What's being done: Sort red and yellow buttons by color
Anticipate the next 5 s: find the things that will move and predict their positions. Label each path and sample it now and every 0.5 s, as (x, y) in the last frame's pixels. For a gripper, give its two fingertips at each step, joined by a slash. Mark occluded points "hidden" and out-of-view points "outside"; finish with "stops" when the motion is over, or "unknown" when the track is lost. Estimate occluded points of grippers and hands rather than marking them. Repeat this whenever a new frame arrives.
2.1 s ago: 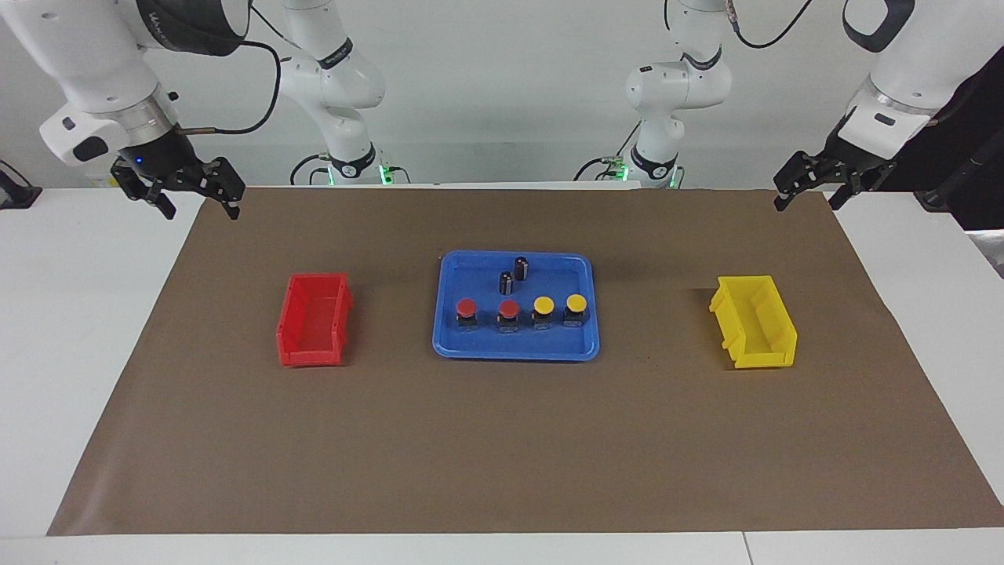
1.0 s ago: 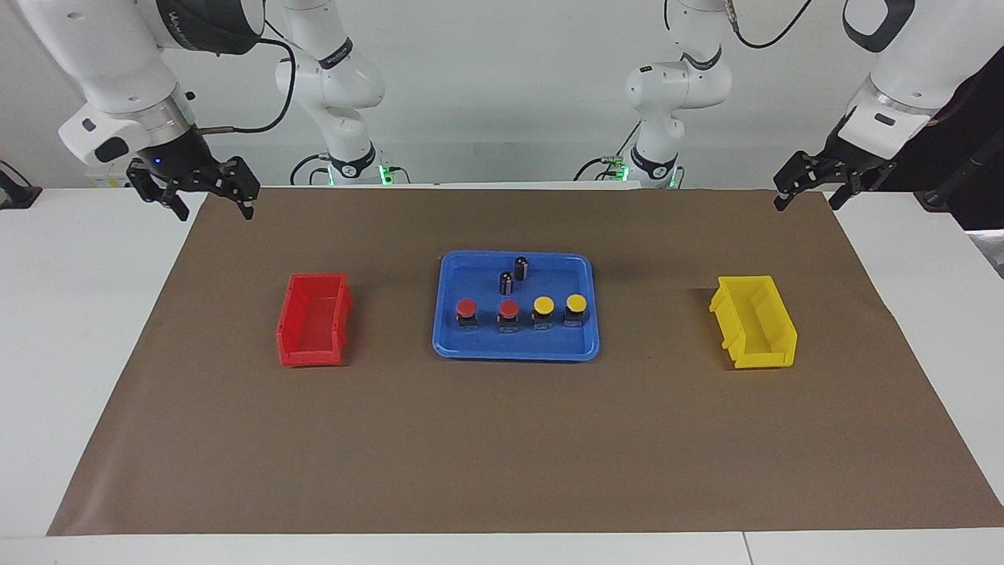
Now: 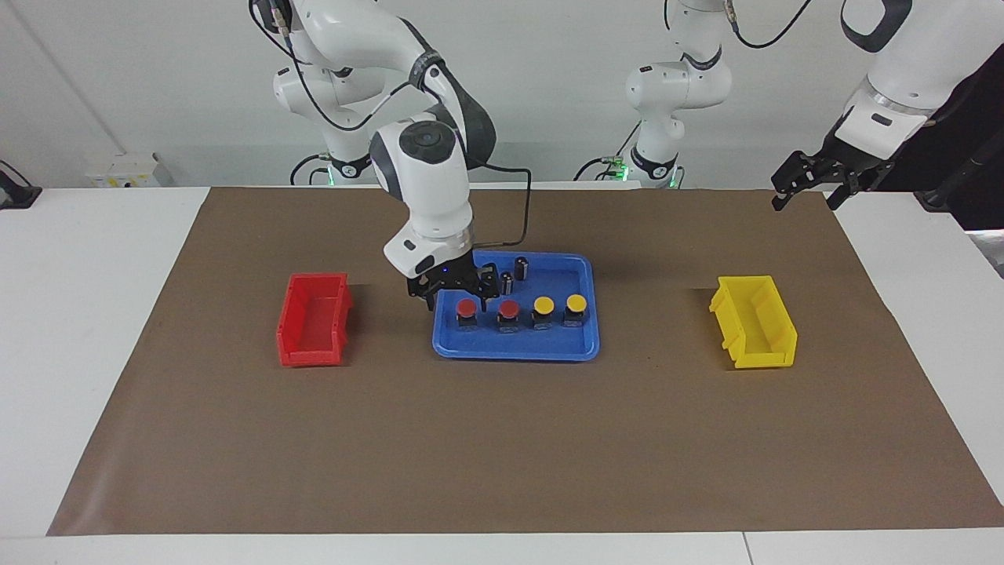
red button: (466, 314) (466, 314) (466, 314) (454, 314) (391, 312) (303, 306) (313, 306) stops
yellow button: (574, 311) (574, 311) (574, 311) (574, 311) (574, 311) (574, 311) (574, 311) (574, 311) (575, 312) (594, 311) (673, 300)
robot's left gripper: (780, 207)/(831, 206) (792, 205)/(842, 202) (789, 205)/(838, 202) (788, 208)/(838, 205) (665, 268)/(708, 262) (588, 312)/(619, 306) (568, 307)/(599, 302) (567, 309)/(597, 304) (564, 309)/(587, 304) (571, 307)/(588, 303) (673, 296)/(693, 293)
robot's right gripper: (432, 307)/(481, 309) (446, 314)/(488, 314) (448, 315)/(482, 314) (459, 314)/(477, 314) (361, 306)/(383, 305) (291, 304)/(311, 302) (306, 304)/(325, 302) (309, 304)/(328, 302) (299, 301)/(326, 298) (279, 293)/(315, 287) (397, 294)/(444, 290)

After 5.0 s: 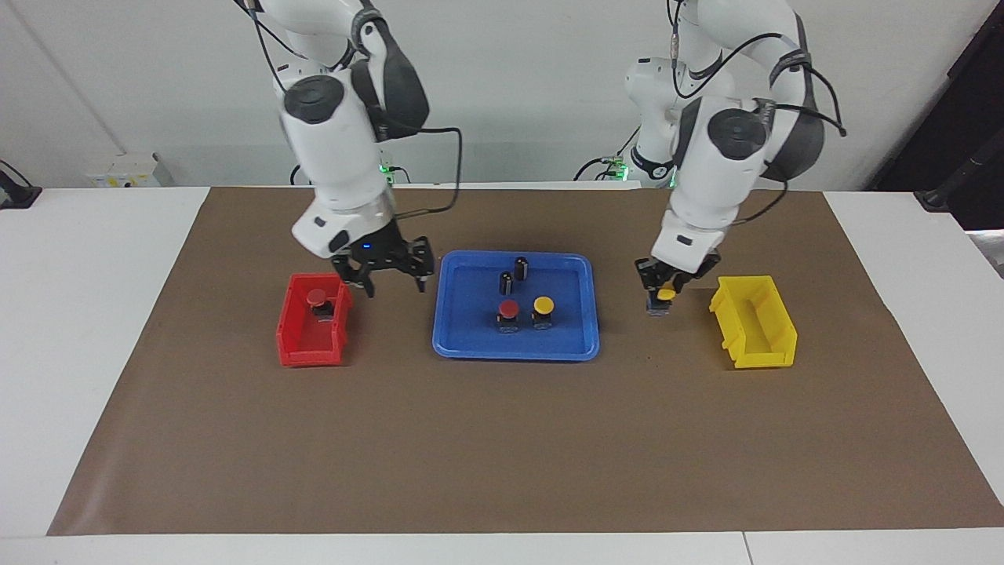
red button: (508, 315) (508, 315) (508, 315) (501, 316) (430, 320) (299, 319) (307, 323) stops
yellow button: (662, 300) (762, 298) (759, 298) (750, 303) stops
yellow button: (543, 312) (543, 312) (543, 312) (543, 312) (543, 312) (543, 312) (543, 312) (543, 312) (544, 314) (588, 314) (730, 310)
robot's left gripper: (657, 296)/(677, 292) (765, 291)/(784, 288) (757, 294)/(774, 290) (744, 301)/(760, 298) (741, 304)/(763, 300) (749, 296)/(779, 291) (594, 293)/(635, 286) (527, 311)/(566, 304) (535, 314)/(558, 310) (560, 313)/(578, 308) (738, 303)/(759, 299)
robot's right gripper: (377, 294)/(424, 290) (488, 312)/(528, 309) (495, 317)/(529, 315) (500, 318)/(516, 316) (428, 321)/(446, 321) (288, 317)/(307, 317) (299, 325)/(316, 324) (306, 325)/(323, 324) (294, 326)/(324, 323) (281, 317)/(314, 315) (262, 274)/(317, 269)

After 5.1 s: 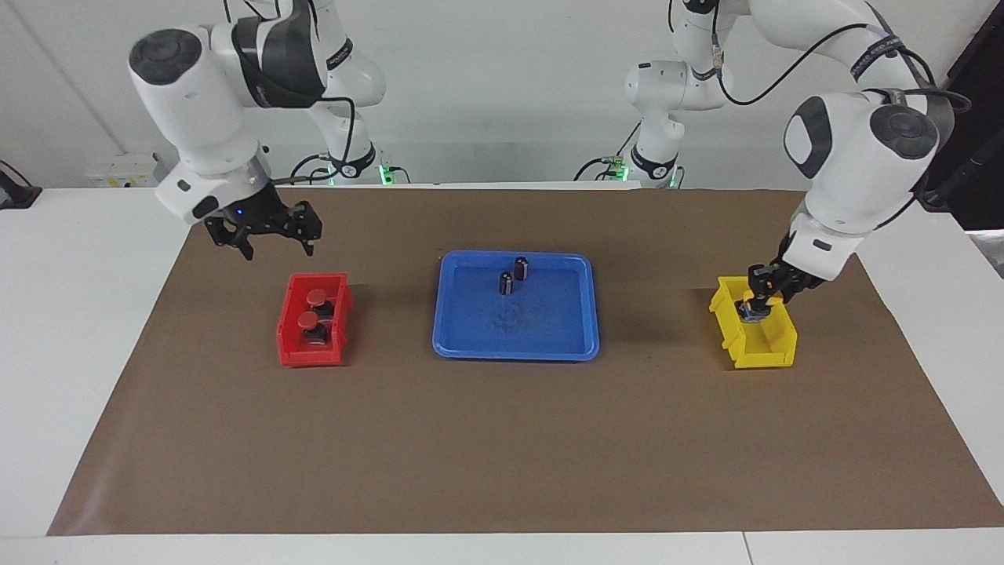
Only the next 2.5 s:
yellow button: (761, 309) (781, 325) (771, 332) (764, 334) stops
robot's left gripper: (761, 304)/(782, 300) (785, 322)/(805, 318) (774, 329)/(793, 325) (758, 334)/(776, 331) (756, 334)/(786, 330) (768, 298)/(817, 298)
robot's right gripper: (251, 255)/(307, 252) (203, 203)/(262, 203) (206, 206)/(265, 206) (206, 206)/(265, 206) (220, 207)/(280, 205) (220, 207)/(279, 206)

